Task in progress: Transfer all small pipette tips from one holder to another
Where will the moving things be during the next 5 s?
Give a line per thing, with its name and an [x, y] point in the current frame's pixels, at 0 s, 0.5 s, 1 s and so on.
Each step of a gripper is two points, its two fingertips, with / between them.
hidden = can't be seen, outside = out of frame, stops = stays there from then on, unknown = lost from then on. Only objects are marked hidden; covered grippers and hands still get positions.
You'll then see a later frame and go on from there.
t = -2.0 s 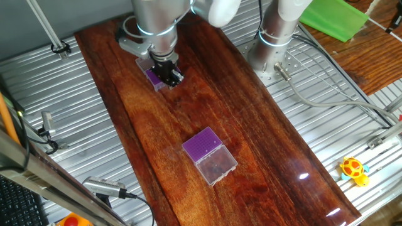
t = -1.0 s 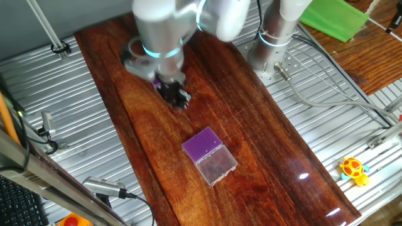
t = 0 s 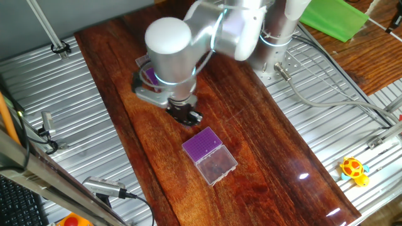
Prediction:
gripper: [186, 126]/[186, 126] [201, 133]/[201, 133] [203, 136]/[203, 136] [203, 136]/[203, 136] [210, 139]/[207, 138] [216, 139]/[211, 137] [217, 140]/[212, 138] [218, 141]/[213, 139] [219, 142]/[214, 140] [218, 142]/[214, 140] [215, 140]/[215, 140]

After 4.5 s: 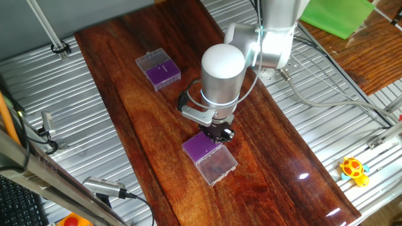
small clear pipette tip: [215, 142] [214, 138] [214, 134] [212, 129] [207, 123] [202, 117] [201, 115] [200, 116] [192, 97] [182, 87] [182, 86]
green plastic pouch: [336, 14] [338, 11] stops
gripper: [218, 142]/[214, 140] [215, 140]/[215, 140] [216, 134]/[216, 134] [211, 125]/[210, 125] [202, 112]/[201, 112] [201, 113]/[201, 113] [201, 113]/[201, 113] [201, 112]/[201, 112] [194, 95]/[194, 95] [182, 83]/[181, 83] [182, 82]/[181, 81]

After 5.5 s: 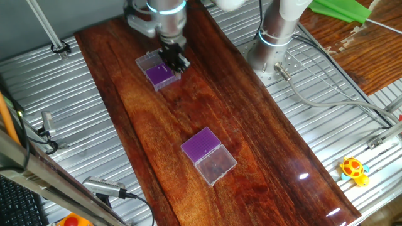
small clear pipette tip: [176, 77] [163, 72] [162, 70] stops
gripper: [177, 75]/[176, 75] [163, 69]/[162, 69] [159, 63]/[159, 63] [160, 62]/[160, 62] [160, 62]/[159, 62] [160, 62]/[159, 62] [160, 62]/[160, 62] [159, 64]/[158, 64] stops

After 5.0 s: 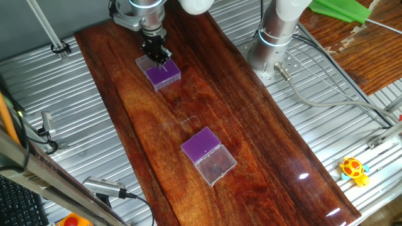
gripper: [160, 67]/[159, 67] [161, 68]/[158, 66] [166, 76]/[162, 74] [174, 82]/[170, 80] [172, 81]/[172, 81] [172, 82]/[172, 82] [179, 104]/[175, 102] [184, 120]/[183, 120] [184, 120]/[184, 120] [195, 136]/[195, 136] [197, 138]/[197, 138]

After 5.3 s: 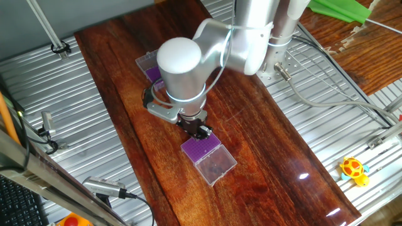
gripper: [197, 138]/[197, 138] [202, 142]/[197, 140] [208, 146]/[203, 144] [208, 147]/[203, 145] [207, 146]/[201, 146] [205, 146]/[200, 147] [205, 147]/[200, 149] [206, 151]/[200, 153] stops

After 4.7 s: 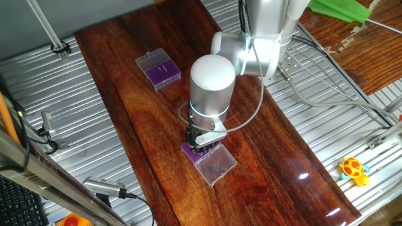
small clear pipette tip: [205, 151] [205, 151] [205, 151] [205, 151] [205, 151] [206, 152] [206, 152] [207, 152] [207, 149] [204, 141] [199, 133]
gripper: [207, 150]/[202, 152] [207, 150]/[202, 152] [208, 149]/[203, 152] [205, 149]/[205, 149] [206, 149]/[203, 151] [207, 151]/[202, 153] [206, 151]/[203, 152] [206, 150]/[206, 151] [208, 146]/[207, 146] [203, 138]/[203, 139] [197, 126]/[196, 126]

